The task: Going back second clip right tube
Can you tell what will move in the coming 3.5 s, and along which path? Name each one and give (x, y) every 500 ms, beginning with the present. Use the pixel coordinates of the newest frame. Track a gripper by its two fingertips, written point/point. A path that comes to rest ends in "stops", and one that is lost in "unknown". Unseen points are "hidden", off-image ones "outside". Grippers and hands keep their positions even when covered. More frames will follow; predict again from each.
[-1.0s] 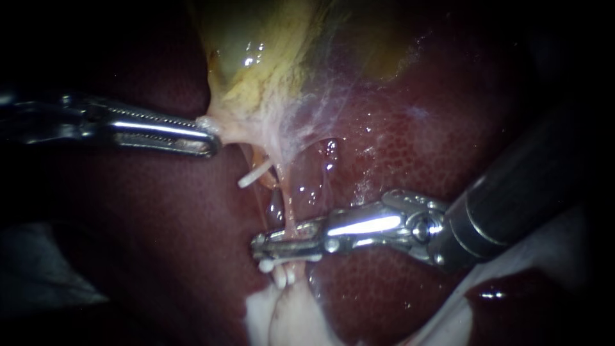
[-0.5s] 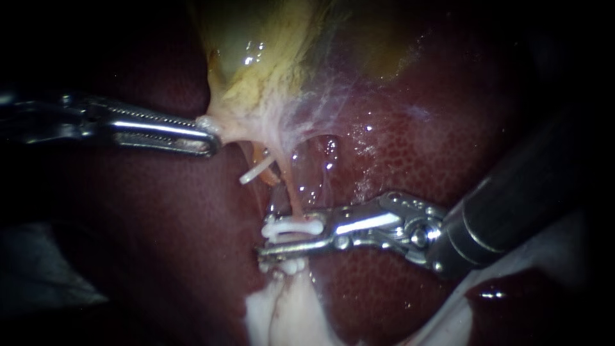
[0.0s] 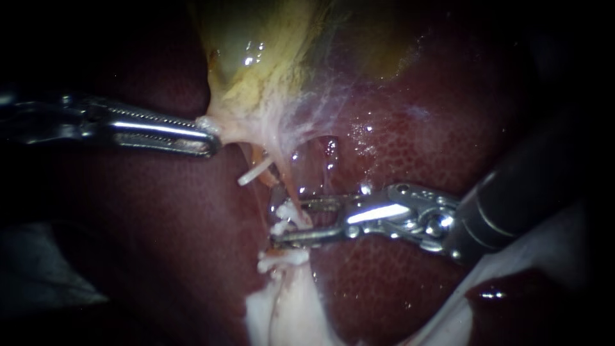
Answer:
white surgical clip: (292, 213) (310, 210) (292, 231) (287, 229) (288, 227) (288, 229) (285, 229) (290, 229)
white surgical clip: (288, 228) (306, 224) (293, 245) (289, 243) (290, 241) (291, 243) (289, 243) (294, 244)
thin pink tissue tube: (297, 201) (309, 197) (292, 206) (289, 205) (291, 205) (290, 206) (288, 206) (295, 207)
left gripper: (220, 141)/(215, 151) (219, 142)/(214, 152) (219, 143)/(214, 153) (220, 143)/(216, 153) (220, 144)/(215, 153) (218, 144)/(213, 153) (216, 143)/(211, 152) (233, 145)/(228, 155)
right gripper: (276, 198)/(270, 240) (301, 195)/(289, 237) (271, 223)/(262, 268) (266, 217)/(258, 262) (279, 208)/(270, 256) (318, 200)/(311, 255) (370, 176)/(365, 235) (391, 167)/(388, 229)

